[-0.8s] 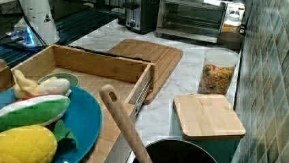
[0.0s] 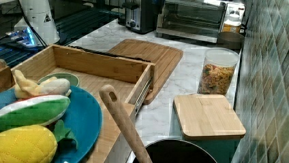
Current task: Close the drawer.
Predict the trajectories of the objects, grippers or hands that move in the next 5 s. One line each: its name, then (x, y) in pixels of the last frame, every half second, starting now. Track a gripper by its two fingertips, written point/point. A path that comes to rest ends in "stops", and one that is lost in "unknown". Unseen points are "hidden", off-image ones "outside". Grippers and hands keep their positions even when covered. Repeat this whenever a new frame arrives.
wooden drawer with black handle: (85, 80) (85, 80) (85, 80) (85, 80) (85, 80) (85, 80) (84, 81) (80, 85) (72, 91) (63, 101) (51, 113)
black robot gripper: outside outside outside (133, 45)/(135, 44) (125, 52)/(127, 51) (116, 60)/(118, 59) (111, 61)/(112, 60) (107, 63)/(109, 62) (102, 69)/(104, 68) (96, 78)/(97, 76) (88, 88)/(90, 86)

